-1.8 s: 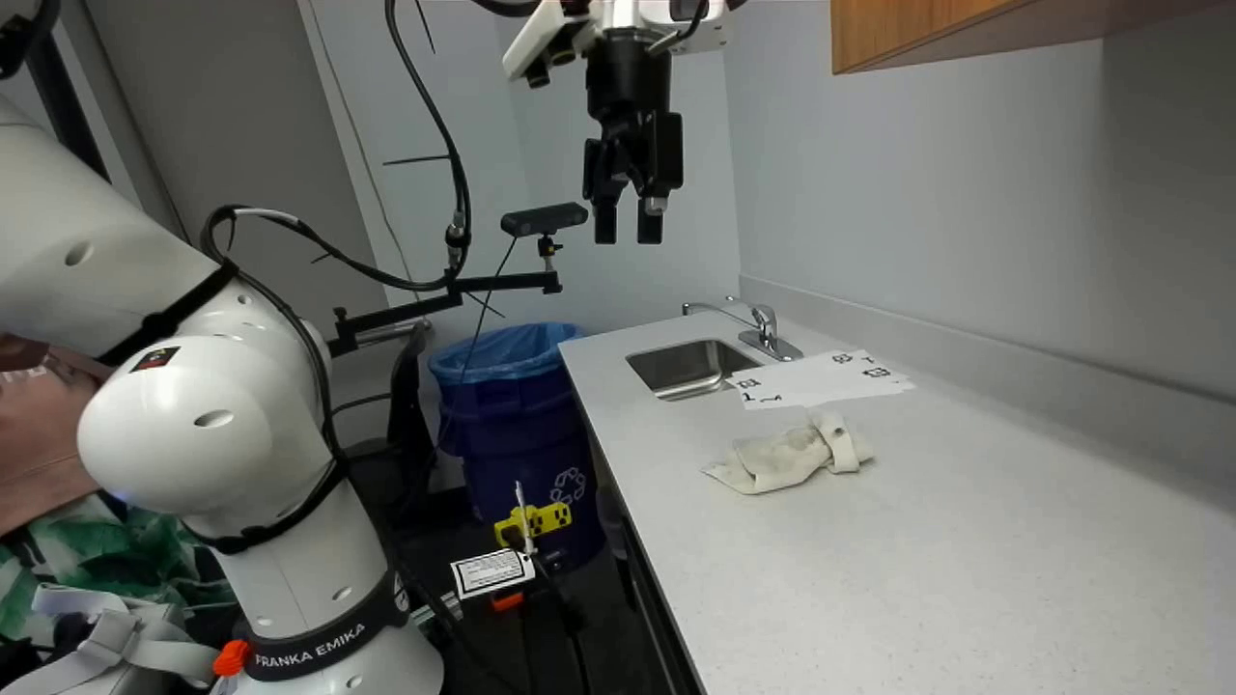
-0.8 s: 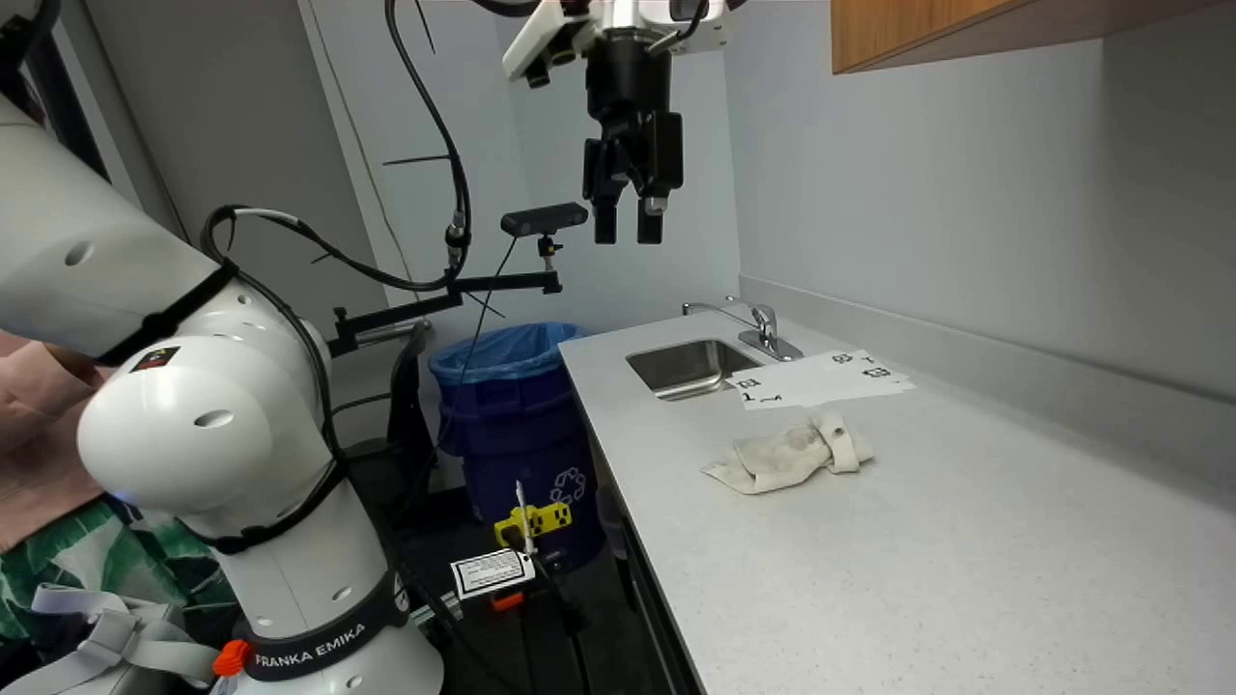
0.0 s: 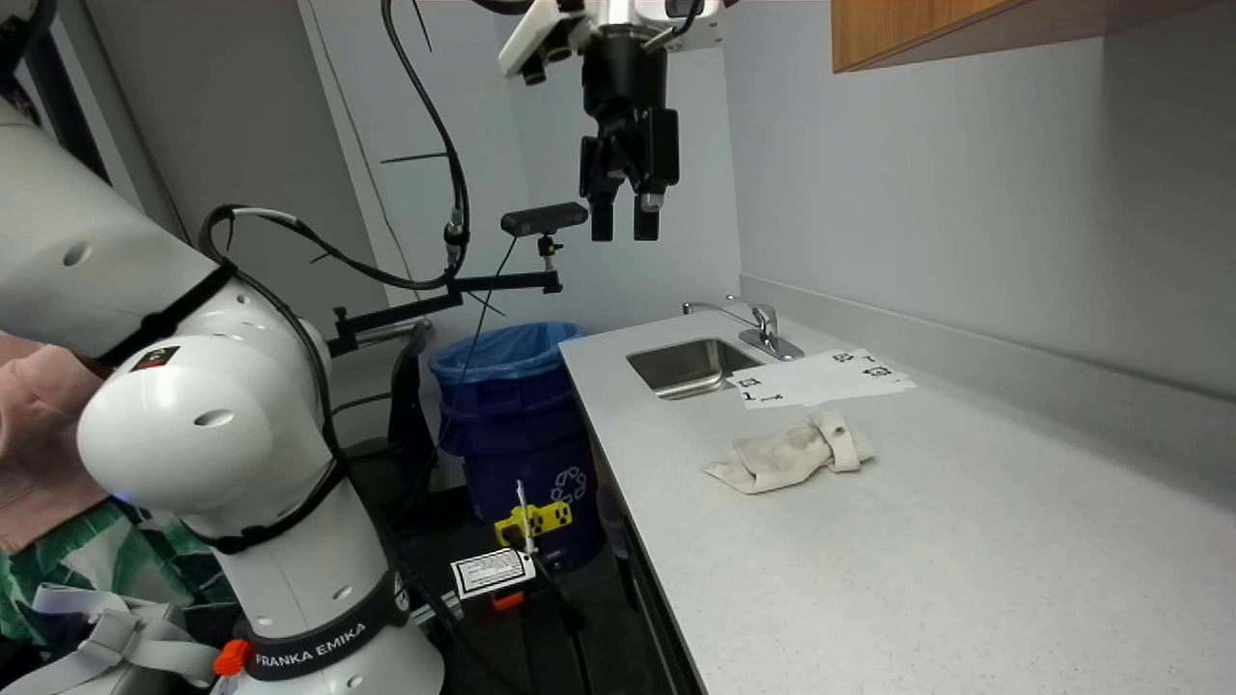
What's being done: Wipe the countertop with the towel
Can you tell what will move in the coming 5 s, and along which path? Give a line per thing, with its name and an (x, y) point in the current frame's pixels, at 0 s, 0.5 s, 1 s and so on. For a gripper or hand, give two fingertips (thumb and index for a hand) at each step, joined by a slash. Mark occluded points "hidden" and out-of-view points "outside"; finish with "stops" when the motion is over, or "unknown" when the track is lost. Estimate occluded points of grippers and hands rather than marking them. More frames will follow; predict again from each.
gripper: (648, 239)/(607, 242) (654, 268)/(611, 266) (648, 327)/(605, 318) (681, 373)/(633, 362) (749, 378)/(693, 377) (763, 367)/(707, 367) (764, 376)/(707, 374) (788, 401)/(732, 396) (818, 414)/(761, 411) (839, 421)/(782, 419) (847, 444)/(790, 440)

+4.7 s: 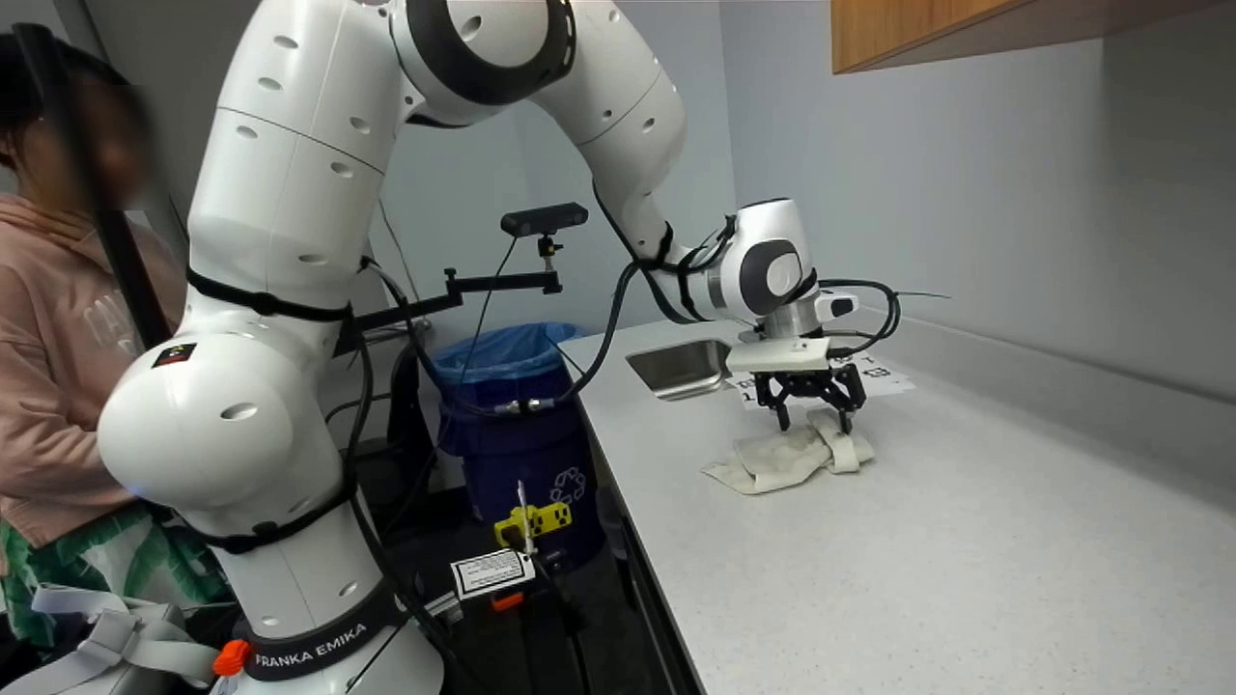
white towel: (790, 456) (790, 457) (783, 445) (758, 426) (730, 417) (740, 428) (778, 445) (828, 468) (819, 462) (767, 434) (748, 430)
gripper: (846, 430)/(790, 428) (843, 452)/(792, 448) (827, 447)/(808, 445) (782, 411)/(778, 410) (750, 408)/(745, 407) (766, 427)/(761, 426) (815, 444)/(809, 443) (878, 479)/(872, 477) (861, 464)/(856, 462) (790, 421)/(785, 420) (770, 422)/(765, 421)

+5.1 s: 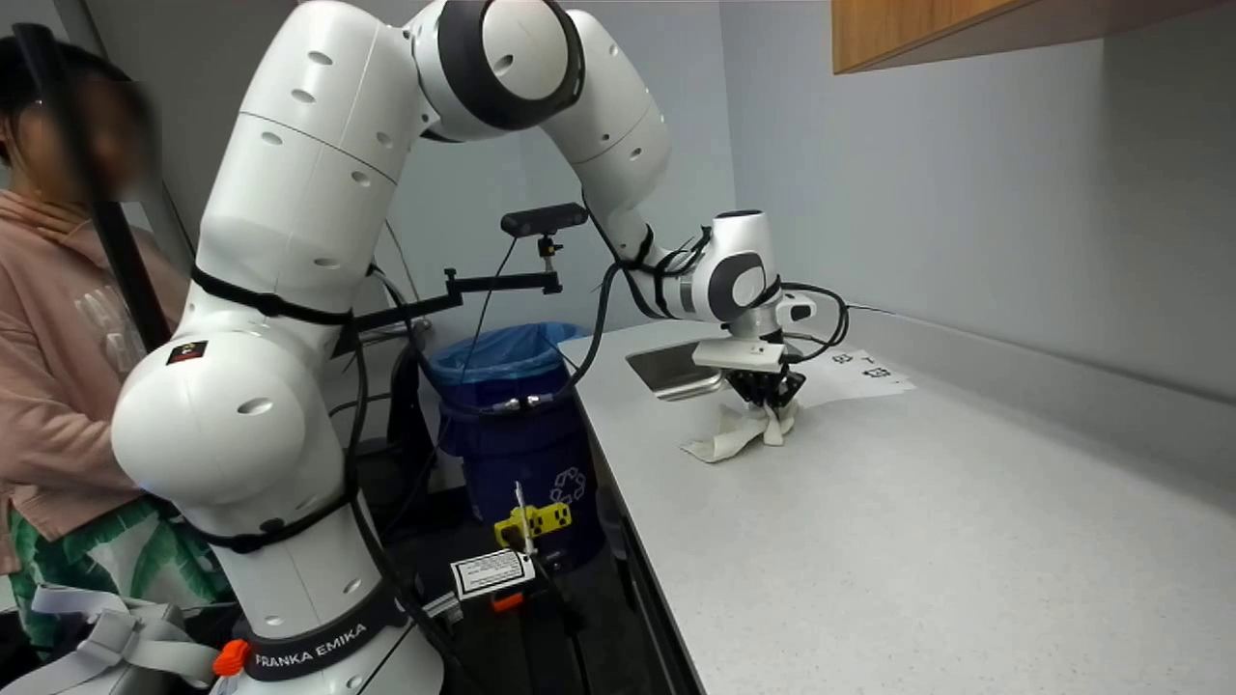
white towel: (745, 430) (794, 448) (829, 463) (821, 459) (783, 438) (767, 429) (794, 435) (839, 454) (847, 461) (801, 442) (760, 428)
gripper: (775, 422)/(770, 422) (838, 447)/(833, 446) (885, 479)/(879, 477) (873, 468)/(868, 465) (806, 426)/(801, 424) (787, 421)/(782, 420) (825, 430)/(820, 429) (875, 458)/(869, 456) (883, 466)/(878, 463) (827, 430)/(822, 428) (777, 419)/(772, 418)

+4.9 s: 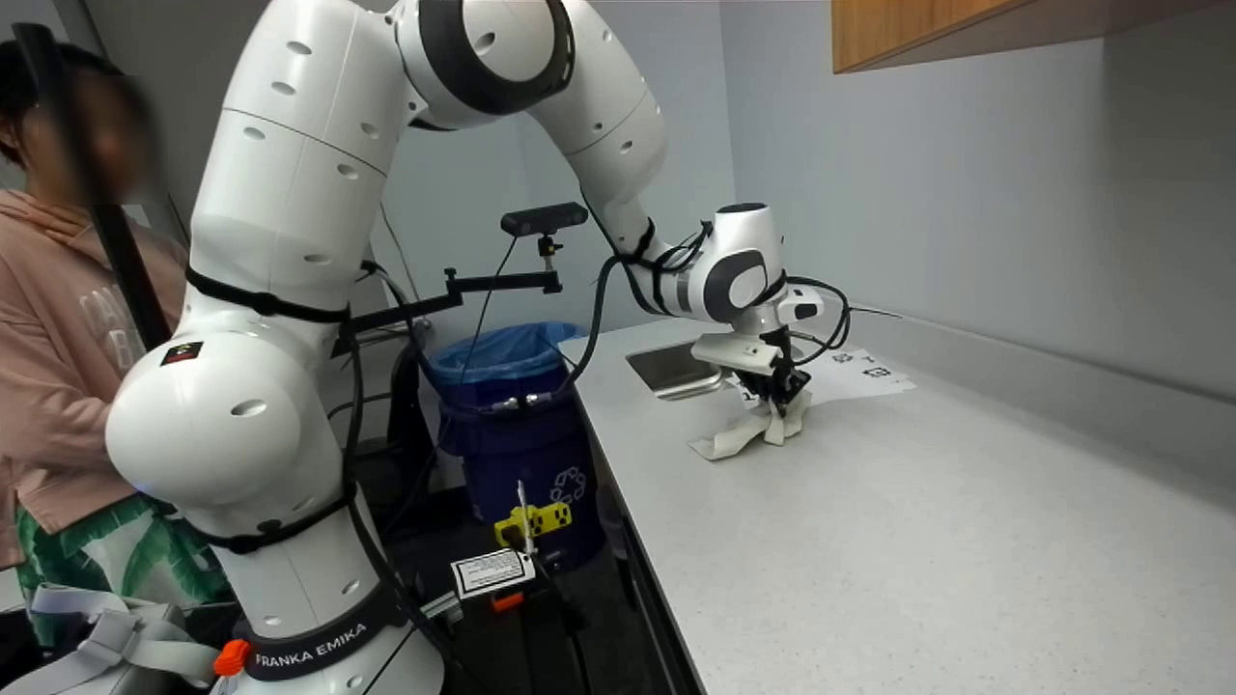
white towel: (757, 427) (770, 430) (828, 455) (861, 473) (822, 441) (772, 424) (772, 431) (817, 449) (849, 468) (831, 450) (788, 417)
gripper: (780, 417)/(776, 416) (800, 428)/(795, 426) (867, 457)/(861, 455) (897, 475)/(892, 472) (850, 433)/(845, 431) (788, 410)/(783, 409) (797, 426)/(792, 424) (853, 450)/(847, 447) (889, 473)/(883, 469) (868, 454)/(862, 451) (807, 406)/(802, 404)

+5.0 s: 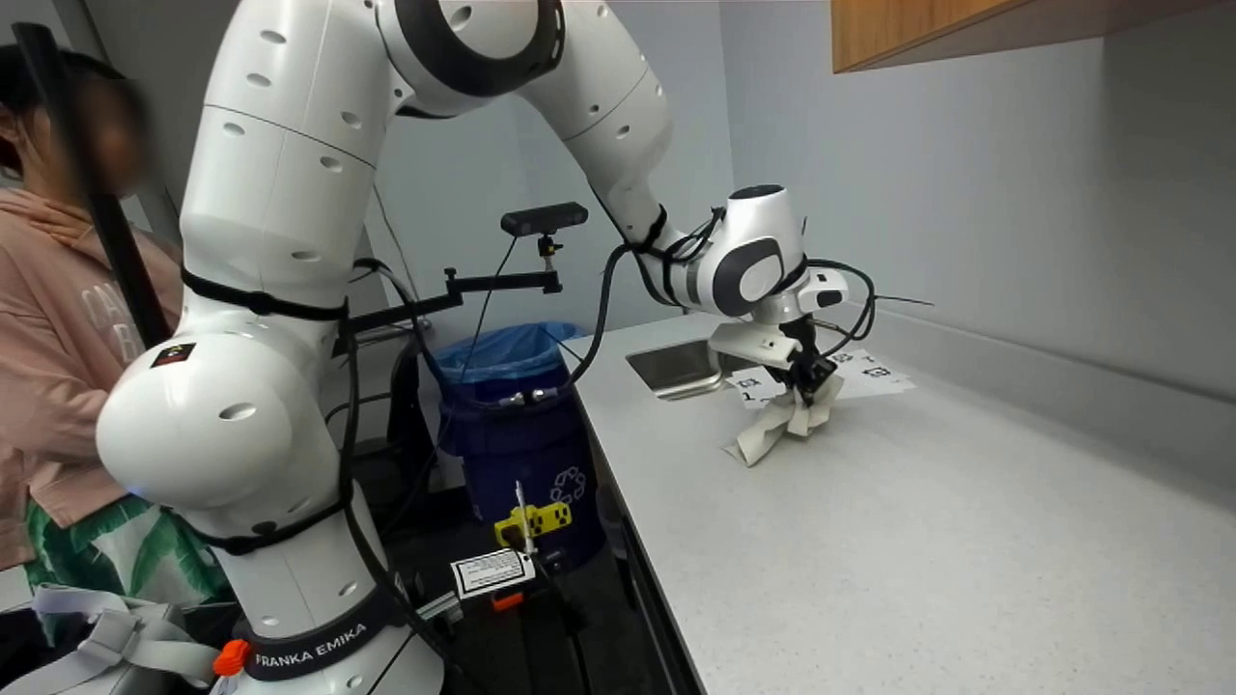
white towel: (788, 417) (769, 422) (780, 432) (825, 450) (855, 459) (851, 455) (831, 445) (810, 434) (821, 436) (848, 443) (813, 416)
gripper: (807, 406)/(802, 404) (789, 413)/(784, 412) (812, 431)/(807, 430) (862, 452)/(856, 450) (898, 471)/(892, 467) (862, 426)/(857, 424) (795, 398)/(790, 396) (812, 417)/(807, 415) (873, 445)/(868, 442) (896, 456)/(891, 453) (838, 405)/(833, 402)

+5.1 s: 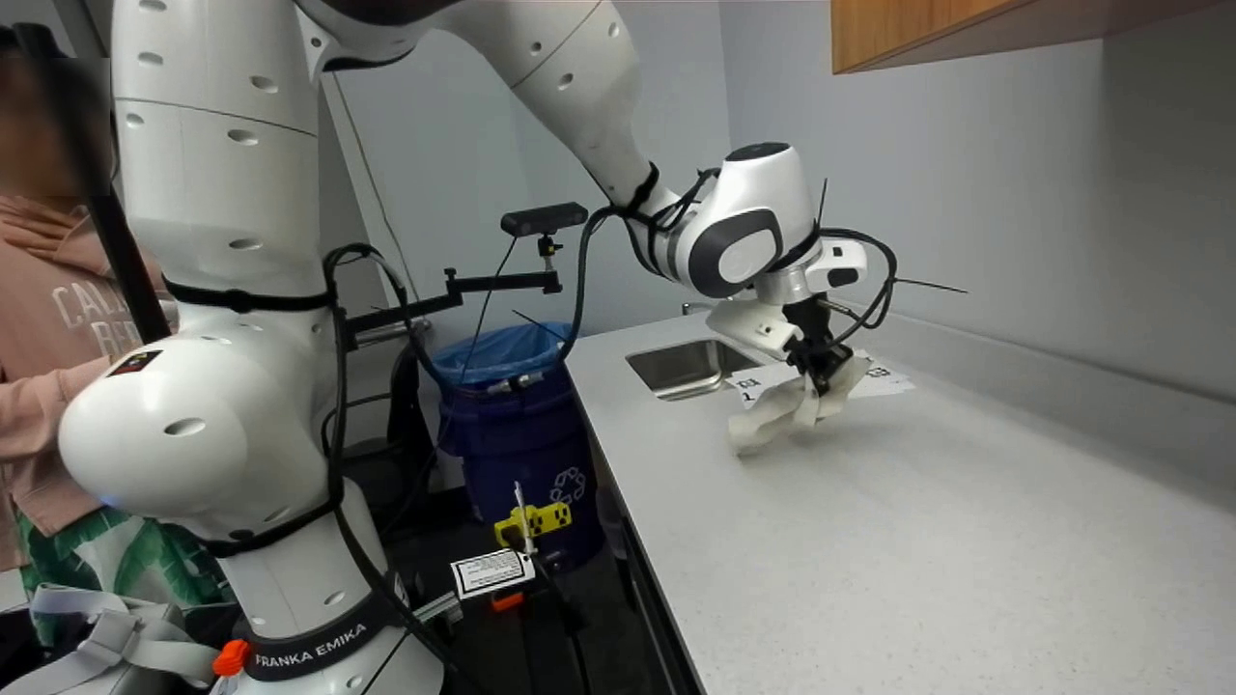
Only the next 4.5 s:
white towel: (796, 404) (747, 376) (744, 388) (764, 437) stops
operator's hand: outside outside outside (108, 311)/(147, 317) (51, 302)/(113, 303) (15, 303)/(75, 302) (5, 301)/(43, 311) outside outside outside
gripper: (822, 392)/(817, 390) (775, 361)/(770, 360) (771, 349)/(745, 344) (781, 336)/(730, 328) (765, 347)/(716, 337) (752, 361)/(703, 349) (736, 358)/(690, 345) stops

